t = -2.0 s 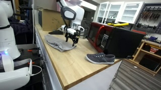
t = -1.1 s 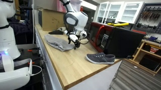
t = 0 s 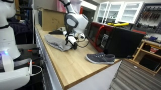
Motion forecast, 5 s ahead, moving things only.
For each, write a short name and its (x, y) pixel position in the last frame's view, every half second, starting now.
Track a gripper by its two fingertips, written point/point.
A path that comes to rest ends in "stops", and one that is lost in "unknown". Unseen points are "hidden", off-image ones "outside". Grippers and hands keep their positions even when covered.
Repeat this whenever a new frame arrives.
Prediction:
gray cloth: (59, 43) (58, 43) (61, 43) (64, 44) (65, 44) (64, 43) (64, 43) (62, 42) (59, 41) (57, 41) (57, 40)
gripper: (71, 50)/(66, 45) (69, 47)/(68, 46) (73, 45)/(73, 44) (78, 44)/(78, 43) (77, 42)/(76, 42) (74, 41)/(74, 41) (71, 40)/(71, 40) (66, 40)/(66, 40) (62, 38)/(62, 38) (58, 38)/(58, 38) (56, 36)/(56, 36)

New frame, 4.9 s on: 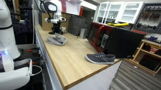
gray cloth: (57, 40) (55, 40) (54, 40) (53, 40) stops
gripper: (57, 36)/(57, 36) (52, 35)/(52, 35) (47, 35)/(44, 33) (51, 29)/(45, 24) (58, 31)/(51, 26) (59, 39)/(53, 35) (55, 39)/(52, 36) (55, 39)/(53, 37) (53, 39)/(53, 39) (50, 37)/(49, 37) (46, 36)/(46, 36)

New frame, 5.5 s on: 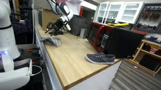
gripper: (50, 37)/(46, 33) (52, 35)/(46, 29) (61, 37)/(53, 33) (59, 41)/(52, 37) (55, 43)/(52, 41) (53, 42)/(53, 42) (55, 39)/(55, 39) (52, 38)/(52, 38) (48, 39)/(48, 39) (51, 40)/(47, 38) (53, 39)/(46, 34)

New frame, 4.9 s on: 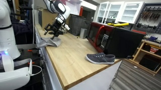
gripper: (52, 39)/(45, 35) (56, 38)/(48, 34) (56, 39)/(48, 34) (56, 40)/(48, 36) (51, 41)/(44, 36) (43, 37)/(36, 29) (44, 37)/(37, 29) (57, 40)/(49, 36) (62, 41)/(54, 39) (61, 43)/(55, 41) (59, 42)/(57, 42)

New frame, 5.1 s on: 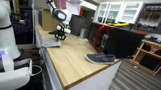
gray cloth: (51, 42) (57, 42) (62, 42) (66, 42) stops
gripper: (59, 42)/(58, 42) (66, 42)/(65, 42) (71, 42)/(71, 42) (76, 42)/(74, 41) (78, 42)/(74, 39) (74, 41)/(69, 38) (69, 37)/(65, 33) (69, 37)/(64, 34) (69, 36)/(64, 32) (67, 33)/(63, 29) (65, 30)/(61, 28)

